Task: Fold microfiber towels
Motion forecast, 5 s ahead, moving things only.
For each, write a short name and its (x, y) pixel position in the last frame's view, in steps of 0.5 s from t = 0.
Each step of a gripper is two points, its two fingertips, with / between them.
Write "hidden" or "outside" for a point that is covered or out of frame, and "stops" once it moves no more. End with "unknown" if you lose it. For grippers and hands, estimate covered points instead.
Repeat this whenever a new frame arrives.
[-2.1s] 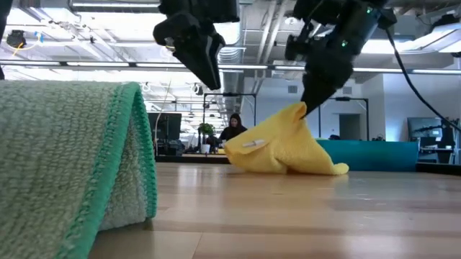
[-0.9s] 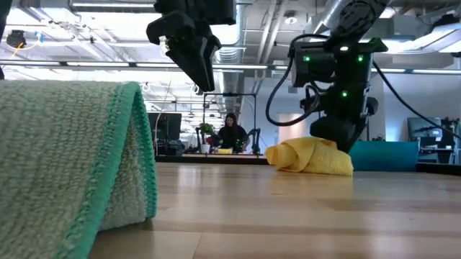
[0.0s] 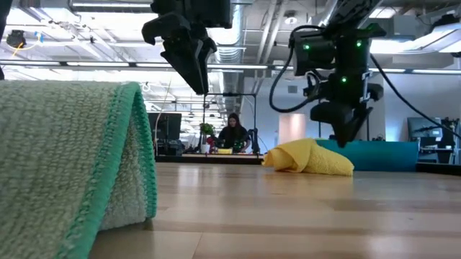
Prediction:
yellow microfiber towel: (308, 158) (308, 158) (308, 158) (308, 158) (312, 157) (328, 160) (332, 161) stops
robot's left gripper: (206, 93)/(201, 93) (194, 104)/(189, 105) (204, 116)/(201, 117) (218, 109)/(216, 111) (218, 109)/(216, 111) (218, 110)/(215, 112) (217, 110)/(215, 112) (217, 110)/(214, 112) (217, 110)/(214, 112) (214, 111)/(211, 114) (214, 111)/(211, 114)
robot's right gripper: (341, 147)/(349, 140) (328, 146)/(336, 143) (326, 146)/(335, 144) (331, 162)/(340, 159) (344, 174)/(353, 171) (357, 168)/(360, 168) (329, 149)/(333, 148) (331, 156)/(332, 158) (327, 158)/(326, 158) (336, 149)/(336, 149) (334, 135)/(334, 137)

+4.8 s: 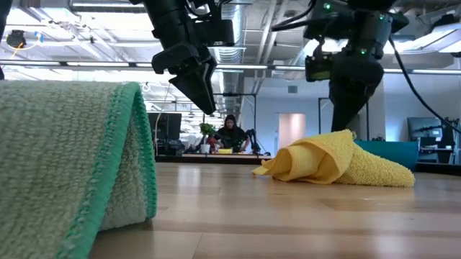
yellow microfiber towel: (332, 161) (332, 161) (332, 161) (332, 161) (334, 161) (339, 151) (345, 137) (346, 137) (346, 140) (343, 145) (342, 147)
robot's left gripper: (214, 111)/(211, 114) (214, 111)/(211, 114) (214, 111)/(211, 114) (213, 112)/(211, 115) (213, 114)/(211, 116) (210, 115)/(209, 117) (210, 115)/(208, 117) (210, 115)/(208, 117) (210, 115)/(208, 117) (206, 117)/(204, 119) (168, 124)/(166, 126)
robot's right gripper: (333, 136)/(333, 136) (341, 150)/(340, 155) (332, 156)/(332, 163) (339, 172)/(336, 179) (335, 172)/(334, 172) (341, 135)/(341, 135) (351, 104)/(351, 104) (350, 114)/(350, 114) (347, 117)/(348, 116) (347, 119)/(350, 113) (339, 97)/(345, 93)

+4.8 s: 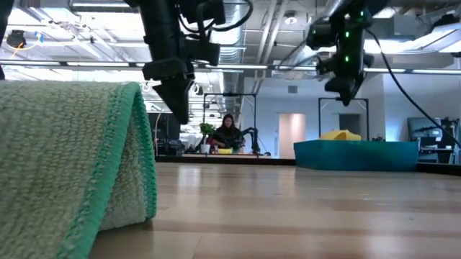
green microfiber towel: (71, 167) (71, 167) (71, 167) (71, 167) (71, 166) (75, 162) (79, 157) (93, 163) (124, 184) (154, 204) (160, 209)
robot's left gripper: (187, 122)/(185, 124) (138, 117)/(134, 118) (50, 118)/(37, 114) (9, 126)/outside (86, 137)/(78, 136) (131, 138)/(120, 136) (124, 178)/(109, 180) (179, 177)/(170, 179) (241, 176)/(237, 179) (298, 164)/(298, 168) (272, 139)/(270, 138)
robot's right gripper: (347, 107)/(352, 100) (337, 72)/(341, 72) (312, 18)/(310, 31) (292, 34)/(292, 42) (296, 37)/(295, 44) (297, 36)/(295, 44) (299, 35)/(296, 44) (299, 35)/(296, 44) (299, 35)/(296, 44) (299, 36)/(296, 45) (305, 33)/(301, 44)

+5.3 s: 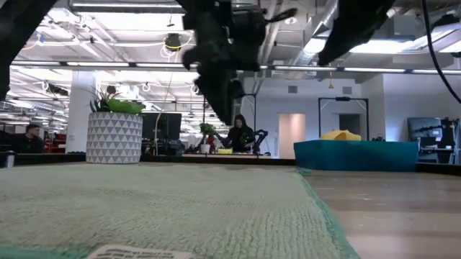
green microfiber towel: (160, 209) (160, 209) (160, 209) (160, 209) (160, 209) (160, 209) (161, 207) (164, 203) stops
robot's left gripper: (230, 125)/(225, 121) (154, 104)/(149, 98) (111, 122)/(113, 118) (116, 123)/(118, 119) (118, 123)/(119, 119) (118, 123)/(120, 119) (118, 124)/(120, 120) (121, 151)/(123, 150) (114, 163)/(116, 162) (107, 170)/(108, 171) (101, 171)/(102, 171)
robot's right gripper: (320, 58)/(319, 64) (319, 61)/(319, 67) (305, 94)/(310, 101) (309, 155)/(302, 152) (310, 171)/(300, 167) (307, 178)/(301, 175) (304, 171)/(303, 171) (299, 127)/(299, 127) stops

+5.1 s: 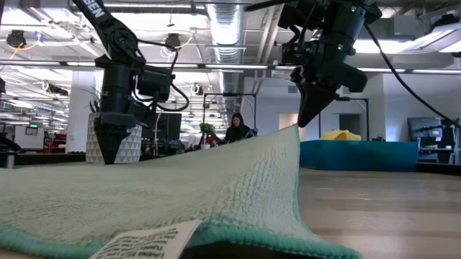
green microfiber towel: (166, 199) (168, 196) (166, 193) (165, 180) (179, 191) (176, 190) (175, 200) (174, 209) stops
robot's left gripper: (101, 170)/(101, 171) (113, 144)/(113, 144) (69, 114)/(69, 114) outside outside outside outside outside outside outside outside
robot's right gripper: (301, 126)/(301, 126) (298, 106)/(298, 106) (288, 101)/(288, 101) (294, 79)/(294, 79) (303, 75)/(302, 75) (308, 98)/(306, 99) (306, 88)/(292, 99) (293, 89)/(270, 109) (282, 94)/(264, 112) (285, 94)/(266, 112) (296, 102)/(275, 118)

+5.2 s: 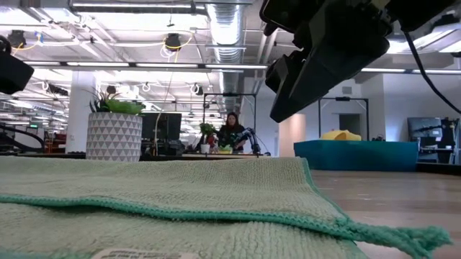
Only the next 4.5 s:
green microfiber towel: (173, 209) (173, 209) (173, 209) (178, 210) (173, 203) (172, 198) (184, 198) (192, 196) (193, 197) (194, 199)
robot's left gripper: outside outside outside outside outside (106, 105)/(106, 105) (230, 93)/(230, 93) (291, 87)/(292, 84) (289, 90)/(291, 87) (277, 106)/(287, 93)
robot's right gripper: (295, 102)/(274, 118) (295, 102)/(275, 118) (299, 106)/(278, 121) (299, 93)/(278, 110) (314, 12)/(295, 29) (330, 16)/(311, 31) (344, 27)/(325, 40) (357, 36)/(336, 48) stops

